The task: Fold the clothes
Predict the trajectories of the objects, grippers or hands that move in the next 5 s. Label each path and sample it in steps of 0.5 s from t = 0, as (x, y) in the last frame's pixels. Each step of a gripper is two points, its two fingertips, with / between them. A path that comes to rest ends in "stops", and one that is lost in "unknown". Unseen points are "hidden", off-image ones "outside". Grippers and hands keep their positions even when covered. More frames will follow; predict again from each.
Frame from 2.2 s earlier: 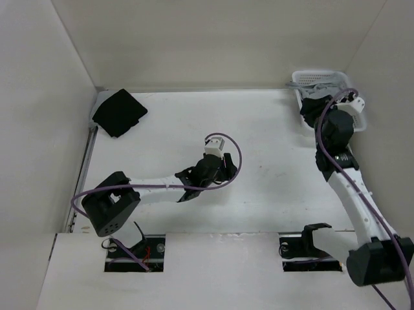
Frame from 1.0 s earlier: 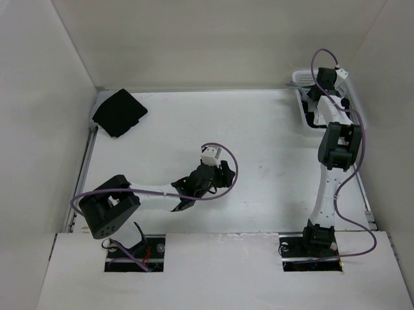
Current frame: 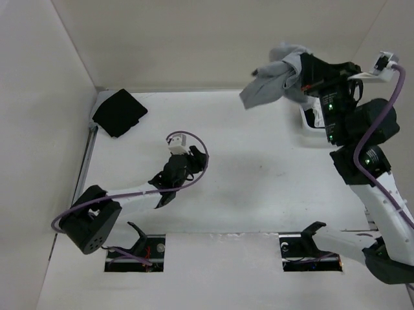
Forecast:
grey tank top: (282, 77) (227, 169) (227, 169) (228, 169) (216, 158) (193, 156) (156, 178) (164, 185) (185, 182) (181, 182) (188, 170)
robot's left gripper: (197, 156)/(207, 155) (172, 151)/(181, 147) (186, 171)/(195, 169) (189, 174)/(198, 173) (194, 172)/(196, 171) (168, 115)/(170, 114) (94, 74)/(95, 74) (159, 96)/(162, 96) (216, 89)/(218, 89) (201, 90)/(203, 90) (194, 100)/(196, 99)
robot's right gripper: (304, 52)/(304, 52) (259, 156)/(265, 159) (222, 204)/(231, 204) (214, 203)/(217, 203) (216, 199)/(216, 199) (240, 144)/(240, 144) (310, 95)/(310, 95) (217, 149)/(217, 149) (224, 170)/(234, 167) (230, 148)/(241, 151) (210, 137)/(217, 141)

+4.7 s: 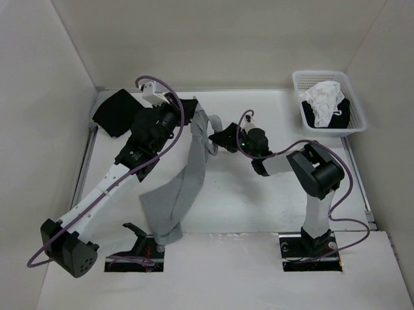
grey tank top: (182, 183) (194, 158) (206, 133) (193, 152) (200, 157) (218, 154) (223, 153) stops
robot's left gripper: (194, 100)/(196, 99) (188, 100)/(190, 100) (122, 73)/(124, 73) (63, 77)/(65, 77) (150, 66)/(152, 65) (166, 99)/(172, 97) (183, 179)/(188, 179) (174, 188)/(180, 189) (174, 190)/(181, 190) (176, 189)/(179, 189) (181, 177)/(183, 177)
robot's right gripper: (210, 137)/(217, 141) (210, 135)/(210, 135) (249, 113)/(249, 113) (246, 120)/(246, 120) (262, 71)/(262, 71) (249, 100)/(249, 100) (237, 184)/(237, 184) (243, 186)/(243, 186) (244, 188)/(244, 188) (245, 186)/(245, 186) (247, 195)/(253, 197)

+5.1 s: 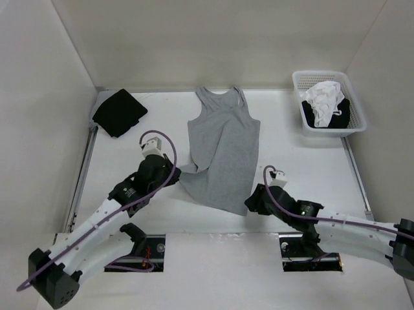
robot's left gripper: (178, 171)/(180, 170) (171, 177)/(172, 176) (170, 185)/(173, 181) (186, 189)/(191, 189) (194, 180)/(204, 180) (197, 170)/(204, 169) (176, 147)/(178, 145) (166, 156)/(169, 154) (168, 193)/(175, 189) (172, 195)/(177, 191) (176, 195)/(178, 194)
robot's right gripper: (245, 202)/(253, 203) (244, 212)/(248, 214) (261, 194)/(261, 194) (277, 184)/(277, 184) (273, 178)/(273, 178) (271, 180)/(271, 180) (271, 180)/(271, 180) (270, 177)/(270, 177) stops

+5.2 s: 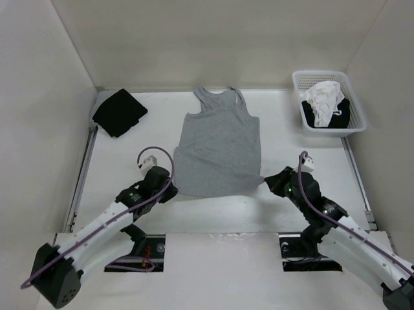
grey tank top: (219, 148) (214, 166) (212, 168) (211, 168) (211, 161) (215, 143) stops
robot's left gripper: (175, 190)/(177, 189) (158, 180)/(159, 179) (159, 181)/(160, 180) (165, 170)/(166, 170) (163, 134)/(164, 133) (166, 107)/(172, 101) (164, 167)/(169, 162) (167, 166)/(171, 163) (166, 167)/(169, 164) (169, 164)/(170, 162) (170, 164)/(171, 162)
robot's right gripper: (265, 178)/(265, 178) (264, 211)/(264, 211) (263, 200)/(263, 200) (255, 176)/(255, 176) (264, 137)/(264, 137) (256, 105)/(261, 110) (255, 164)/(255, 164) (258, 173)/(261, 175) (256, 178)/(259, 180) (252, 174)/(256, 176) (253, 176)/(253, 176)

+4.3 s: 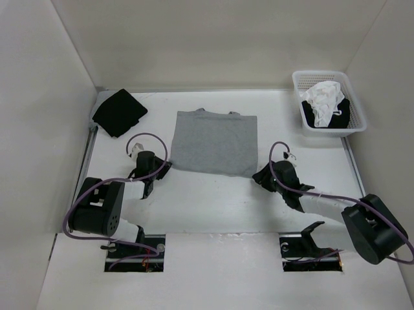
grey tank top: (215, 143) (215, 143) (215, 143) (217, 156) (210, 179) (210, 173) (210, 172) (210, 174) (213, 175) (219, 174) (224, 174)
robot's left gripper: (169, 165)/(170, 163) (170, 164)/(171, 163) (168, 162)/(169, 161) (153, 135)/(154, 134) (142, 128)/(143, 128) (160, 135)/(161, 134) (158, 142)/(159, 140) (156, 169)/(158, 167) (154, 180)/(157, 176) (165, 174)/(168, 171) (187, 171)/(190, 169)
robot's right gripper: (253, 176)/(259, 179) (252, 174)/(255, 176) (255, 174)/(255, 174) (282, 151)/(282, 151) (286, 148)/(286, 148) (258, 134)/(258, 134) (262, 147)/(262, 147) (259, 181)/(259, 181) (259, 182)/(265, 186) (250, 175)/(250, 175) (271, 159)/(271, 159)

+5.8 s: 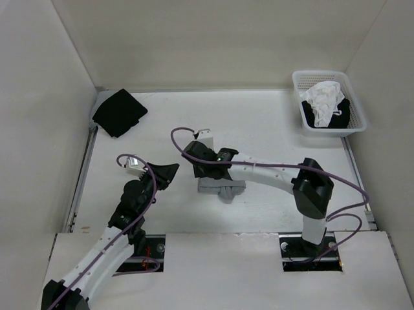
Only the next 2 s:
robot's left gripper: (174, 166)/(177, 164) (191, 177)/(195, 174) (206, 182)/(209, 180) (200, 178)/(204, 177) (177, 169)/(185, 166)
robot's right gripper: (199, 169)/(205, 168) (212, 157)/(212, 157) (204, 160)/(204, 160) (203, 146)/(204, 146) (236, 145)/(244, 148)

